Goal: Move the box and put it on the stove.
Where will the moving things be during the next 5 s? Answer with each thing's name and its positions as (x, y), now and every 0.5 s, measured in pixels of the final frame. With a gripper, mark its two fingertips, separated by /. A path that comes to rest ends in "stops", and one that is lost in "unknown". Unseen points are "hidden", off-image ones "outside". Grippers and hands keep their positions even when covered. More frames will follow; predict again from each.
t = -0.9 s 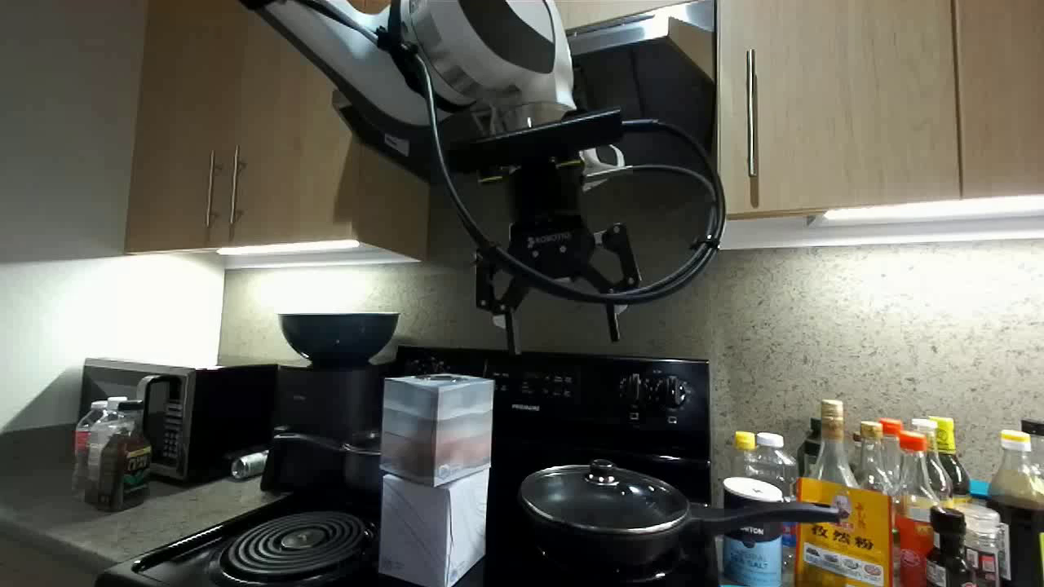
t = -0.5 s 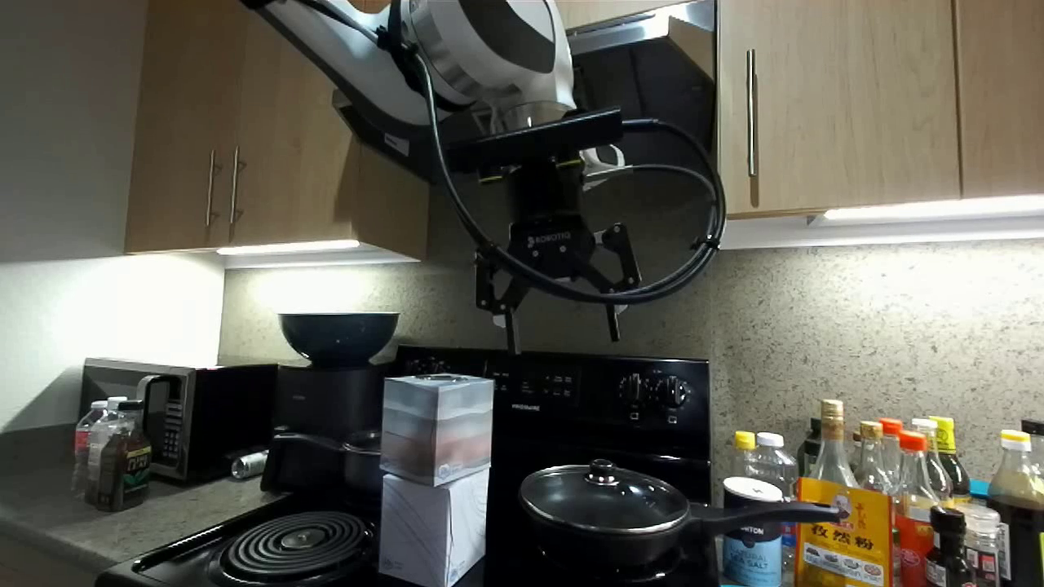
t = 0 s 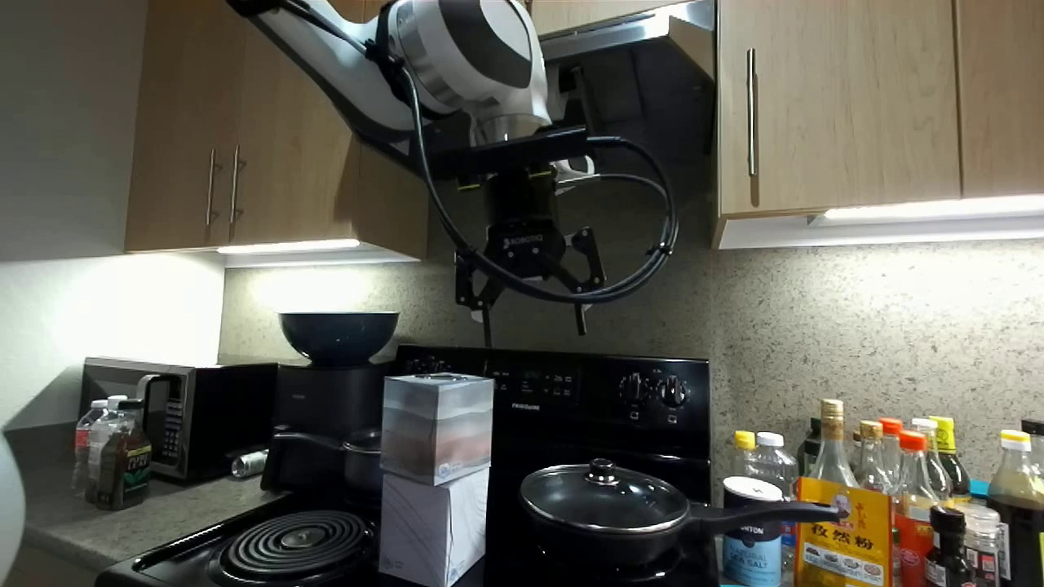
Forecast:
gripper: (580, 336)/(497, 347) (539, 330)/(468, 342) (502, 338)/(436, 337) (486, 345)/(433, 342) (490, 367)/(438, 361) (496, 398)/(448, 390) (489, 403)/(464, 399) (492, 401)/(461, 396) (499, 391)/(450, 384) (495, 382)/(446, 375) (494, 380)/(446, 373)

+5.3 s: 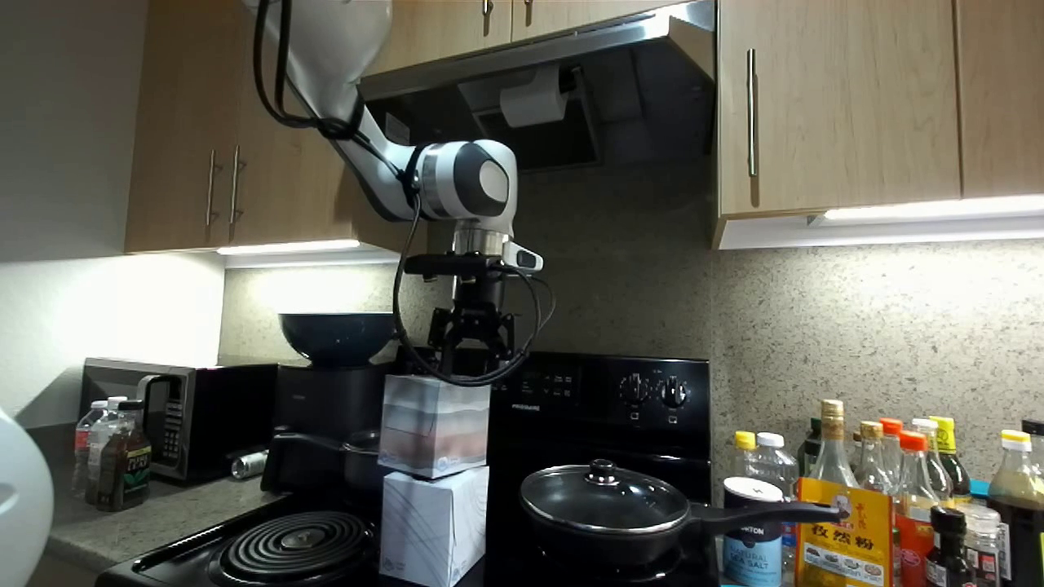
tissue box with gray and pink stripes: (436, 426) (439, 424) (447, 416) (454, 397) (467, 413) (483, 413) (496, 411) (477, 420) (459, 456) (465, 479) (470, 500)
gripper: (496, 386)/(448, 378) (496, 401)/(459, 395) (487, 400)/(473, 398) (497, 374)/(494, 374) (507, 396)/(504, 396) (523, 396)/(520, 397) (531, 382)/(528, 382) (508, 398)/(505, 398) (496, 432)/(493, 432) (504, 451)/(501, 451) (513, 470)/(498, 471)

